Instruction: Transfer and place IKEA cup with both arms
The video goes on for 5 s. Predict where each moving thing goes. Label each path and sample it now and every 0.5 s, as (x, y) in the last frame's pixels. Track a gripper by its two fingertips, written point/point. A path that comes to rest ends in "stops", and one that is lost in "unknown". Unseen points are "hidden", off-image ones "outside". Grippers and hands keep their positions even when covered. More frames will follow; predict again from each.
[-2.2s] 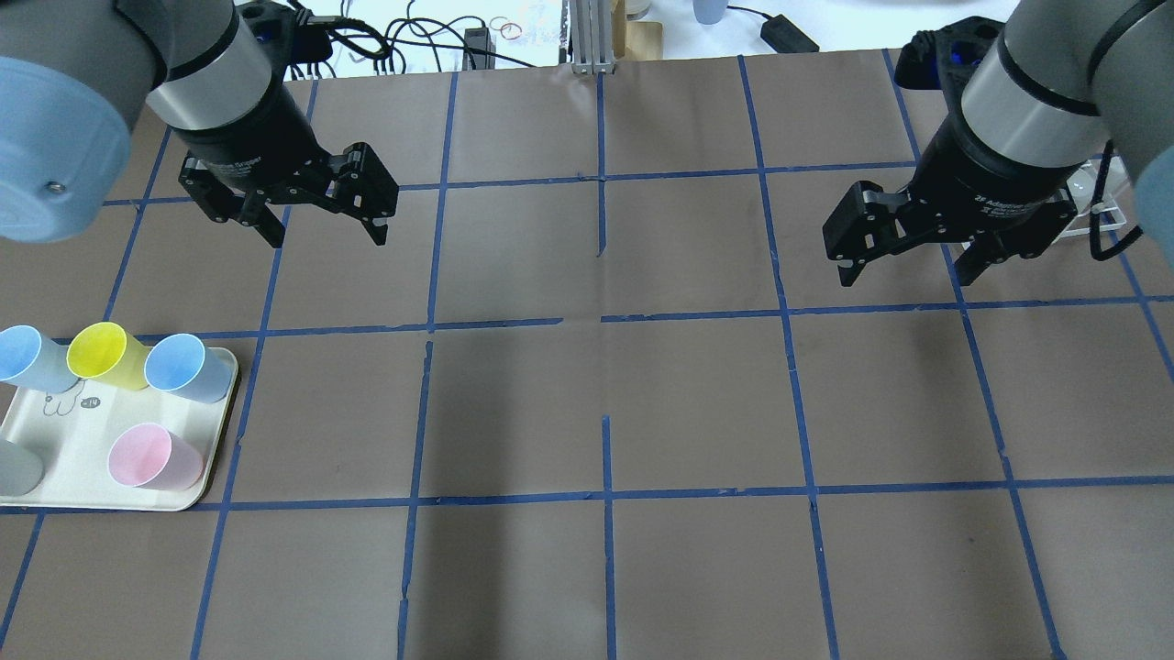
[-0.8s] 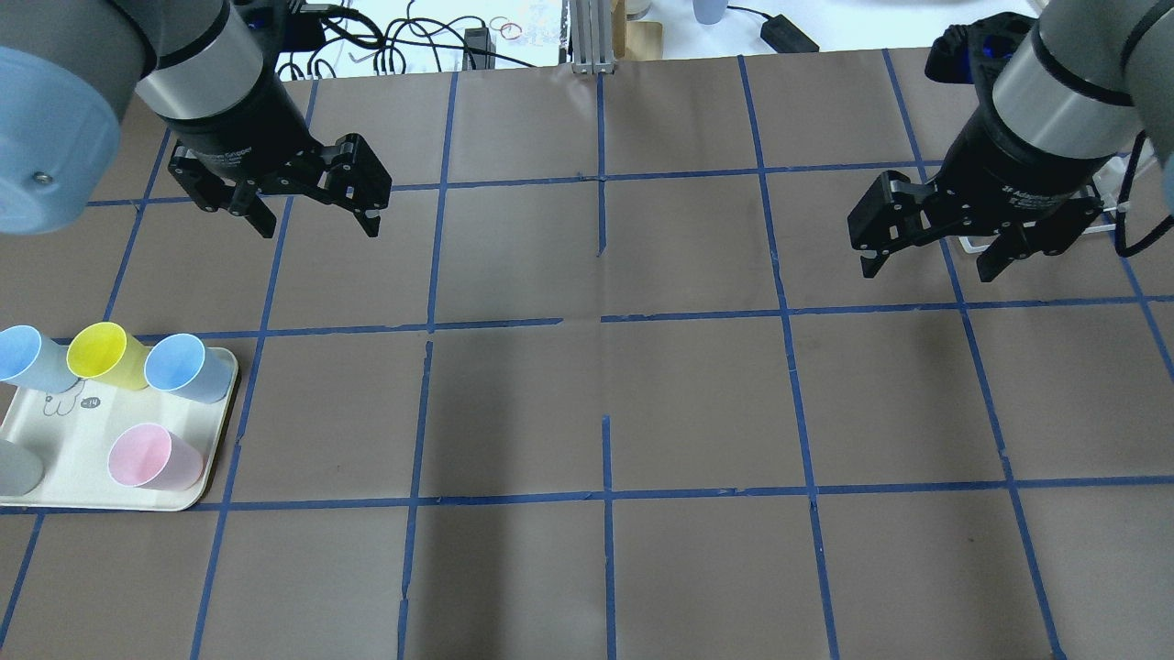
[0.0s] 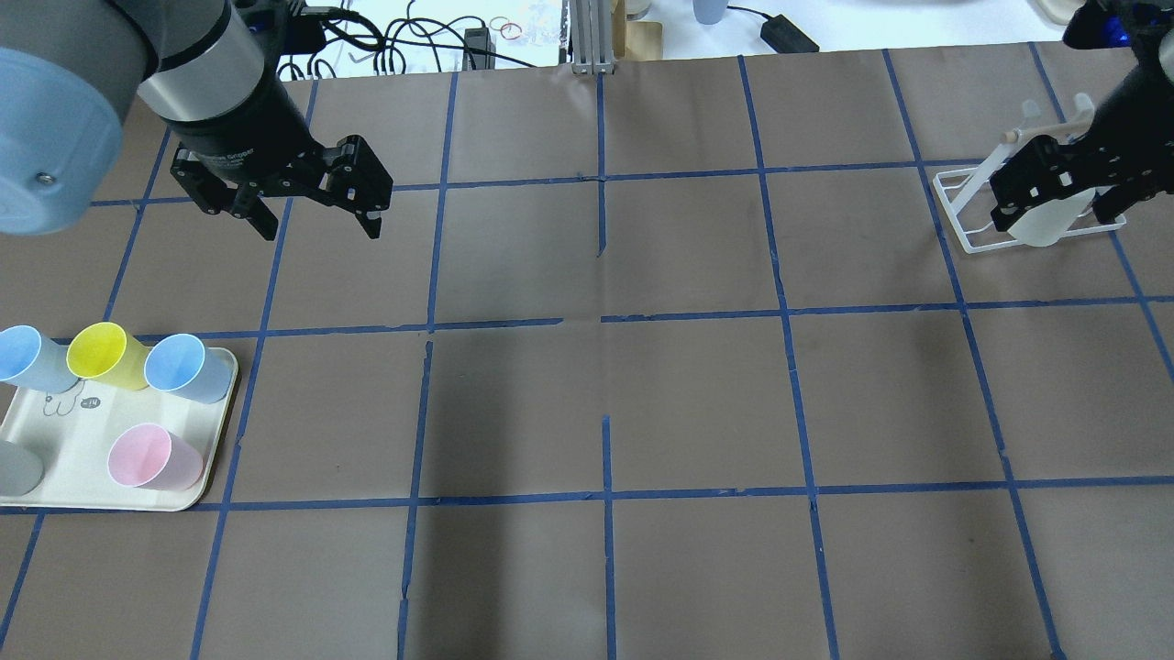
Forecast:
white plastic cup: (1047, 209) (1047, 209) (1047, 209) (1047, 209) (1047, 209) (1047, 209) (1047, 209) (1058, 201) (1084, 185) (1113, 172) (1056, 176)
robot's right gripper: (1001, 221)/(1096, 215) (1048, 199)/(1129, 180) (1058, 192)/(1132, 169) (1043, 189)/(1112, 166) (1030, 193)/(1097, 172) (1026, 197)/(1089, 176) (1034, 194)/(1080, 179) (1043, 186)/(1090, 171) (1066, 169)/(1116, 152) (1108, 147)/(1165, 128) (1057, 144)/(1123, 135)

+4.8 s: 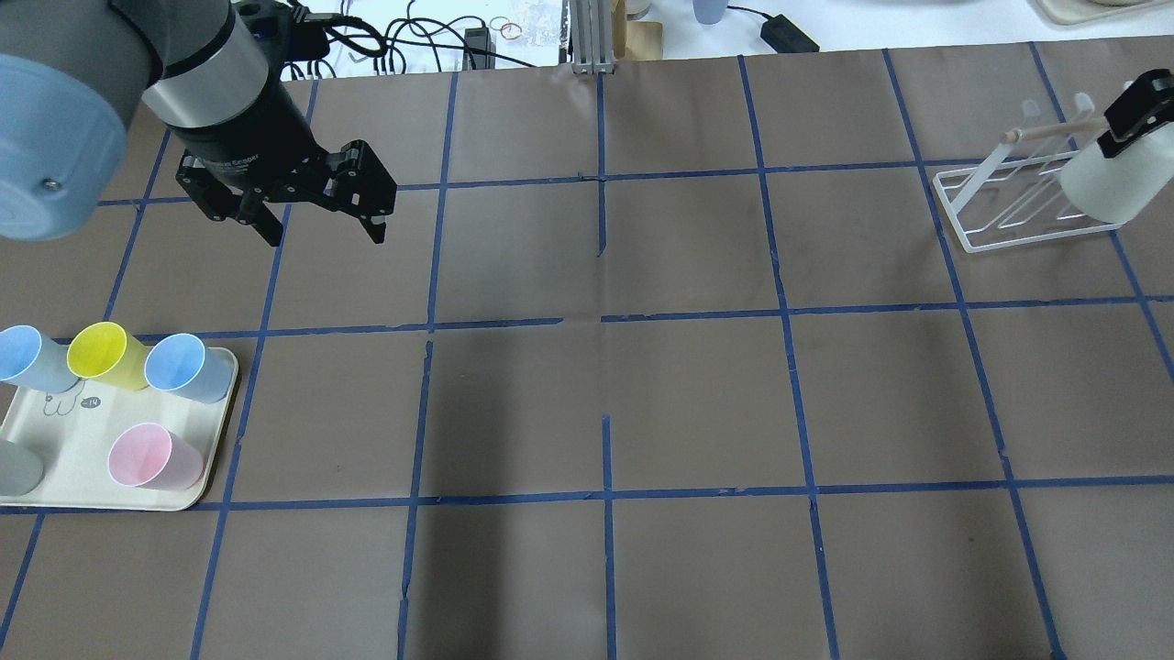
white plastic cup: (1119, 176) (944, 186) (741, 238) (673, 229) (604, 219) (539, 211) stops
robot's left gripper: (284, 239)/(378, 236) (303, 266)/(393, 257) (311, 308)/(375, 273) (360, 339)/(397, 284) (432, 334)/(437, 261) (466, 333)/(464, 260) (464, 315)/(460, 249) (480, 298)/(471, 233) (502, 290)/(487, 222) (516, 293)/(501, 226) (525, 285)/(512, 226)
robot's right gripper: (1107, 145)/(1170, 131) (917, 152)/(984, 153) (718, 207)/(782, 220) (600, 180)/(652, 223) (567, 172)/(596, 236) (556, 163)/(573, 234) (558, 171)/(572, 241) (554, 170)/(566, 242) stops

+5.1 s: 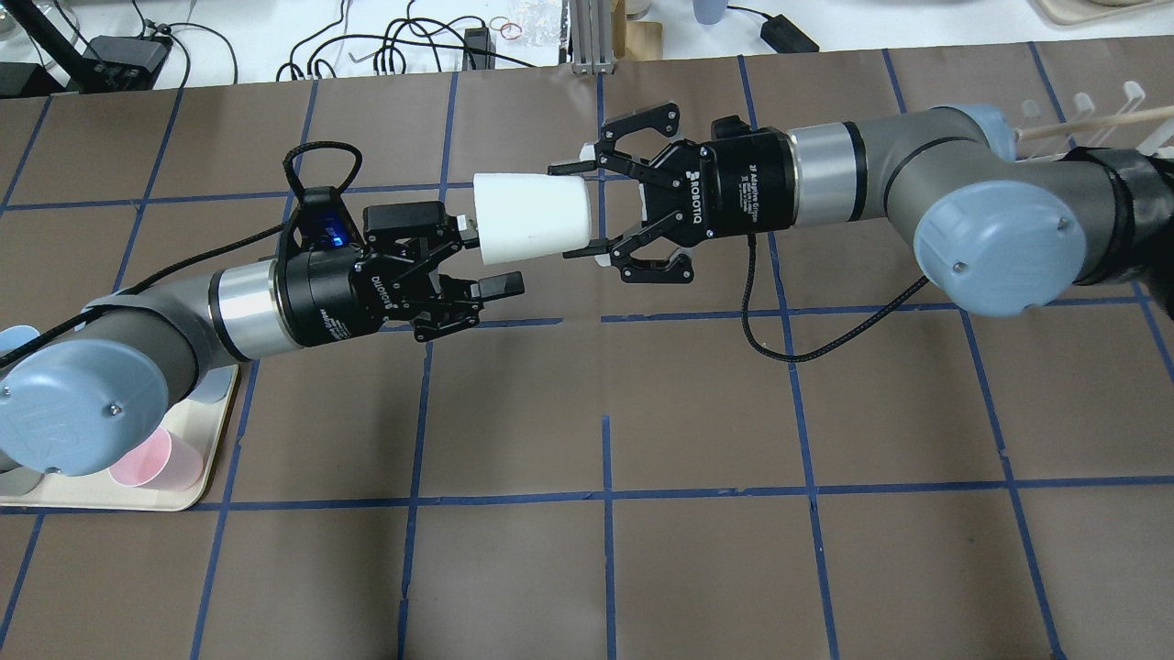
white plastic cup: (532, 216) (532, 216) (532, 216) (532, 216) (527, 261) (454, 363) (291, 400) (135, 444) (37, 465) (16, 470) (32, 471)
robot's left gripper: (526, 282)/(513, 227) (527, 261)/(523, 242) (526, 251)/(526, 248) (526, 248)/(525, 245) (521, 290)/(521, 287) (434, 380)/(435, 379) (263, 418)/(265, 417) (99, 446)/(101, 446) outside outside (6, 474)/(8, 474)
robot's right gripper: (550, 173)/(562, 245) (550, 173)/(562, 245) (551, 171)/(563, 243) (573, 140)/(589, 244) (699, 94)/(703, 196) (781, 146)/(823, 230) (851, 216)/(935, 272) (831, 263)/(932, 282) (826, 279)/(927, 290) (828, 277)/(929, 282) (832, 275)/(934, 279)

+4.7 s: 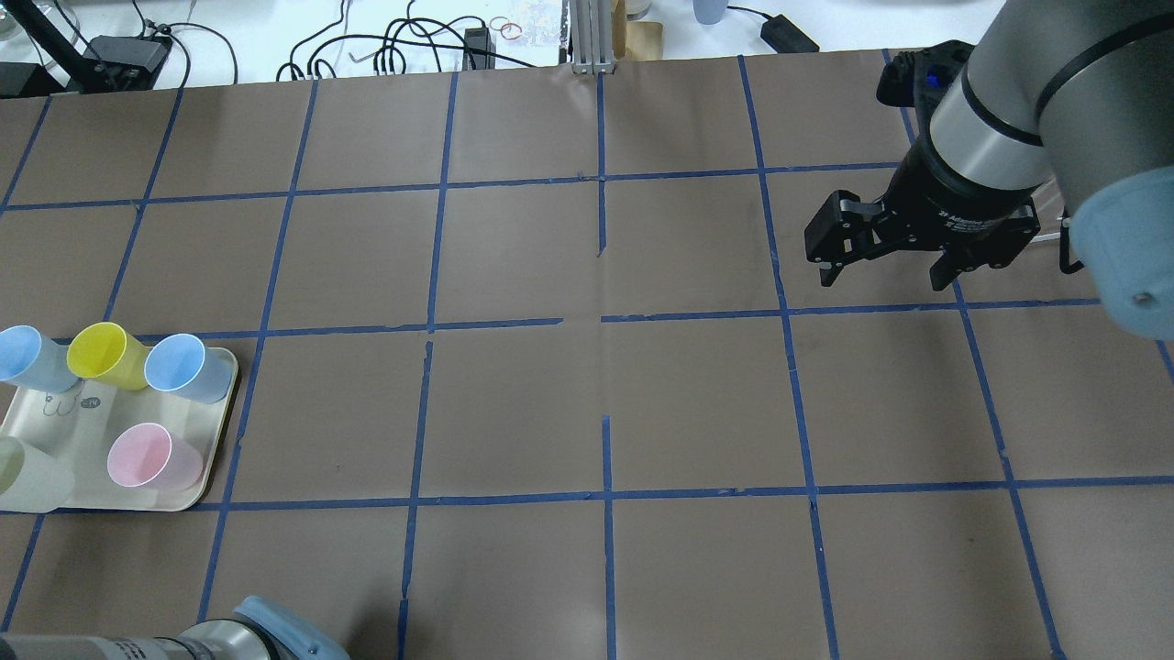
white plastic cup: (18, 475) (39, 469) (55, 465) (59, 464) stops
robot's left gripper: outside (16, 470)/(18, 470) (27, 463)/(29, 463) (36, 462)/(38, 462) (40, 461)/(42, 462) (41, 460)/(42, 460) (30, 454)/(55, 458) (12, 433)/(61, 443) (18, 392)/(75, 404) (30, 295)/(110, 304) (157, 261)/(256, 256)

